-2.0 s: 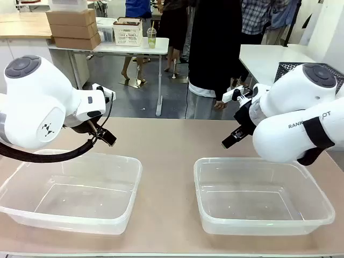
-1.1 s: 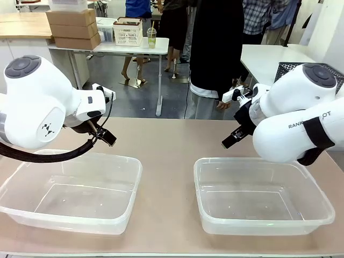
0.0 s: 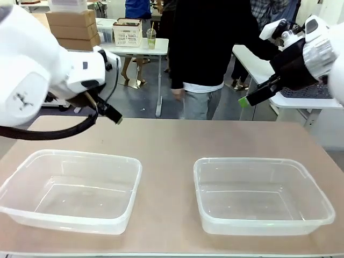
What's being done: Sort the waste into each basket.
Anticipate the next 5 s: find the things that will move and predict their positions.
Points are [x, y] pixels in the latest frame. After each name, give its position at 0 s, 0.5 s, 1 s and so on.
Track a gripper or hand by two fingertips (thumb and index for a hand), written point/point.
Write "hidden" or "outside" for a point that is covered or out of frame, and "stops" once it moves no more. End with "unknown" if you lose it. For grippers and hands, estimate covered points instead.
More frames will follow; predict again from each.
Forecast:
dark gray perforated basket: [311, 81] [281, 92] [279, 127] [283, 134] [284, 135] [284, 135] hidden hidden hidden hidden hidden
dented red can: hidden [259, 74] [254, 105] [259, 111] [260, 112] hidden hidden hidden hidden hidden hidden
crushed black Pepsi can: hidden [276, 82] [266, 118] [269, 125] [269, 126] hidden hidden hidden hidden hidden hidden
large clear plastic bottle: hidden hidden [283, 126] [286, 133] [287, 134] hidden hidden hidden hidden hidden hidden
hand on the left: [183, 98]/[181, 102] [169, 106]/[166, 111] [157, 103]/[155, 108] [184, 115]/[180, 119] [205, 114]/[202, 120] outside outside outside outside outside outside
hand on the right: outside [279, 75]/[286, 73] [286, 103]/[297, 103] [293, 111]/[304, 110] [295, 110]/[309, 112] outside outside outside outside outside outside
robot's left gripper: [118, 122]/[99, 107] [55, 58]/[41, 73] [8, 56]/[2, 83] [16, 52]/[8, 78] outside outside outside outside [11, 178]/outside [24, 186]/[7, 183] [28, 180]/[11, 178]
robot's right gripper: [262, 89]/[244, 102] [310, 79]/[317, 64] [331, 83]/outside [325, 85]/[341, 57] [226, 116]/[207, 110] [192, 159]/[168, 167] [188, 180]/[157, 190] [188, 180]/[157, 190] [181, 192]/[145, 200] [157, 166]/[120, 158] [155, 185]/[118, 180]

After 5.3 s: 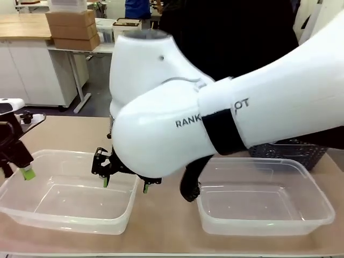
clear plastic bin: [70, 191] [70, 191] [70, 191] [70, 189] [72, 183] [87, 164] [86, 169] [134, 158] [172, 150] [171, 153] [171, 153]
dented red can: hidden hidden [289, 153] hidden hidden hidden [272, 141] [270, 135] [269, 131] [273, 136] hidden
hand on the left: outside outside outside outside outside [284, 133]/[283, 145] [273, 114]/[267, 125] [271, 115]/[266, 124] [271, 116]/[266, 123] [277, 119]/[271, 126] outside
hand on the right: outside outside outside outside outside [278, 115]/[297, 129] [275, 113]/[277, 126] [273, 112]/[275, 123] [272, 112]/[274, 122] [273, 114]/[278, 122] [271, 117]/[275, 128]
robot's left gripper: [30, 179]/[12, 177] [31, 179]/[14, 176] [32, 181]/[18, 179] [32, 167]/[27, 167] [31, 164]/[29, 164] [30, 142]/[27, 143] [38, 150]/[36, 150] [80, 122]/[77, 124] [121, 128]/[119, 129] [119, 130]/[117, 131] [119, 131]/[117, 131]
robot's right gripper: [143, 191]/[107, 184] [144, 195]/[114, 186] [138, 192]/[129, 190] [141, 192]/[135, 191] [139, 183]/[138, 183] [171, 157]/[170, 158] [168, 157]/[167, 158] [205, 137]/[203, 137] [234, 148]/[232, 148] [234, 151]/[232, 151] [234, 151]/[232, 151]

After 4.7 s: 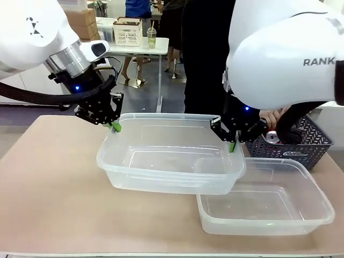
clear plastic bin: [171, 153] [171, 153] [171, 153] [171, 153] [171, 153] [171, 153] [171, 153] [171, 153] [171, 153] [171, 153] [171, 144]
dented red can: [272, 137] hidden hidden [171, 123] [171, 151] [173, 149] [166, 150] [167, 152] [168, 153] [168, 153] [167, 144]
crushed black Pepsi can: hidden hidden hidden [274, 110] hidden [166, 128] [146, 164] [143, 165] [141, 166] [141, 166] [140, 157]
crushed red can: [275, 143] [275, 143] [275, 143] [275, 143] [275, 143] hidden hidden hidden [193, 153] [193, 153] [192, 145]
hand on the left: [277, 119]/[271, 127] outside outside [178, 109]/[171, 125] [228, 64]/[227, 77] [182, 114]/[169, 125] [225, 67]/[225, 83] [206, 85]/[200, 93] [186, 98]/[178, 102] [162, 89]/[161, 107] [139, 84]/[143, 110]
hand on the right: [273, 114]/[278, 121] [270, 119]/[273, 133] [269, 121]/[270, 140] outside outside [267, 140]/[275, 144] outside outside outside outside [213, 92]/[211, 109]

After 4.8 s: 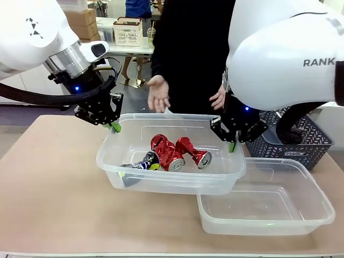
clear plastic bin: [171, 153] [169, 131] [166, 124] [166, 122] [167, 122] [175, 120] [176, 117] [171, 116] [160, 114] [131, 107] [102, 100]
dented red can: [168, 153] [167, 131] [164, 122] [164, 120] [164, 120] [170, 118] [171, 116] [166, 115] [163, 114] hidden hidden
crushed black Pepsi can: [141, 166] [140, 144] [141, 133] [141, 131] [142, 131] [148, 130] [150, 129] [147, 127] [144, 126] hidden hidden
crushed red can: [193, 153] [191, 132] [186, 126] [186, 123] [186, 123] [192, 121] [193, 118] [187, 117] [183, 116] hidden hidden
hand on the left: [147, 84]/[151, 110] [126, 83]/[131, 111] [133, 85]/[132, 118] [131, 85]/[132, 116] [131, 85]/[132, 116] [135, 85]/[137, 116] [136, 85]/[138, 115] [133, 85]/[135, 113] [131, 87]/[133, 112] [134, 97]/[134, 114] [137, 107]/[135, 116]
hand on the right: [210, 99]/[212, 106] [218, 81]/[209, 112] [211, 94]/[195, 124] [211, 93]/[195, 121] [211, 93]/[195, 121] [217, 91]/[201, 119] [216, 89]/[201, 116] [211, 89]/[195, 115] [206, 89]/[191, 113] outside outside
robot's left gripper: [119, 131]/[117, 131] [123, 106]/[121, 106] [127, 99]/[124, 100] [125, 99]/[123, 100] [127, 98]/[120, 101] [137, 92]/[117, 99] [128, 83]/[104, 92] [131, 84]/[108, 95] [131, 81]/[108, 92] [155, 99]/[129, 109] [213, 173]/[181, 177]
robot's right gripper: [234, 151]/[232, 151] [228, 130]/[227, 130] [216, 126]/[215, 126] [218, 124]/[216, 124] [219, 124]/[215, 123] [244, 122]/[222, 114] [253, 117]/[232, 101] [253, 122]/[231, 105] [254, 121]/[231, 104] [286, 135]/[261, 119] [336, 127]/[304, 118]

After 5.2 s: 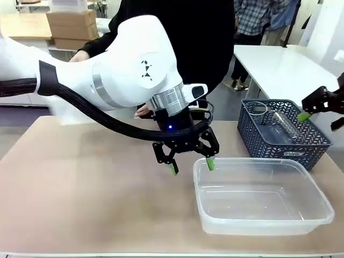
clear plastic bin: [90, 98] [52, 134] stops
clear plastic bin: [261, 196] [261, 196] [261, 196] [261, 196] [261, 196] [261, 196] [245, 185] [206, 163] [180, 151] [172, 155] [168, 157]
large clear plastic bottle: [286, 128] [286, 128] [286, 128] [286, 128] [286, 128] [286, 128] hidden hidden [289, 135] [292, 135] [293, 127]
small bottle with blue cap: [293, 153] [293, 153] [293, 153] [293, 153] [293, 153] [293, 153] [291, 148] [285, 135] [279, 130] [274, 135] [268, 135]
hand on the left: [138, 111]/[135, 117] outside outside outside [236, 93]/[236, 102] [275, 125]/[274, 134] [288, 134]/[282, 144] outside outside [270, 99]/[266, 111] [268, 99]/[263, 111]
hand on the right: outside [209, 109]/[211, 113] [210, 118]/[214, 122] [217, 117]/[220, 121] [269, 95]/[275, 100] [279, 117]/[290, 124] [275, 111]/[288, 124] [277, 111]/[289, 125] [277, 112]/[289, 127] [276, 111]/[287, 129] [274, 105]/[288, 121]
robot's left gripper: [213, 169]/[180, 173] [212, 163]/[182, 164] [211, 163]/[182, 164] [208, 182]/[179, 181] [199, 185]/[191, 184] [199, 185]/[193, 184] [192, 178]/[189, 178] [153, 143]/[150, 143] [116, 133]/[114, 134] [116, 144]/[113, 144] [116, 145]/[113, 145]
robot's right gripper: [333, 129]/[302, 119] [338, 162]/[304, 165] [335, 167]/[303, 171] [327, 185]/[296, 190] [322, 191]/[300, 195] [314, 194]/[307, 195] [313, 191]/[311, 191] [283, 158]/[281, 158] [238, 157]/[235, 157] [226, 159]/[224, 159] [226, 159]/[224, 159]

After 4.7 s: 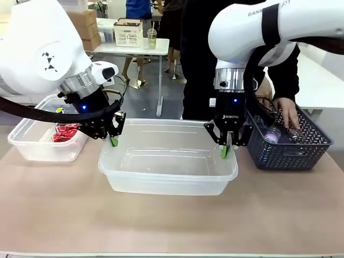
large clear plastic bottle: [293, 134] [292, 122] [291, 110] [272, 93] [181, 74] [169, 119] [172, 157] [172, 165] stops
clear plastic cup: hidden hidden hidden hidden hidden hidden hidden [170, 84] [159, 112] [145, 149] [145, 149]
small bottle with blue cap: [271, 137] [265, 134] [259, 130] hidden hidden hidden hidden hidden hidden hidden [173, 90]
hand on the left: [270, 99]/[266, 111] [266, 99]/[260, 111] [261, 99]/[255, 110] [264, 83]/[265, 98] [191, 64]/[169, 80] [180, 115]/[166, 132] [190, 81]/[189, 94] [182, 70]/[171, 76] [187, 75]/[177, 83] [200, 58]/[202, 73] [177, 70]/[180, 82]
hand on the right: [276, 111]/[286, 130] [273, 101]/[290, 116] [271, 92]/[293, 102] [287, 85]/[305, 77] [267, 98]/[279, 102] [259, 100]/[268, 108] [255, 86]/[259, 92] [260, 102]/[268, 109] [260, 102]/[268, 109] [252, 78]/[255, 83] outside

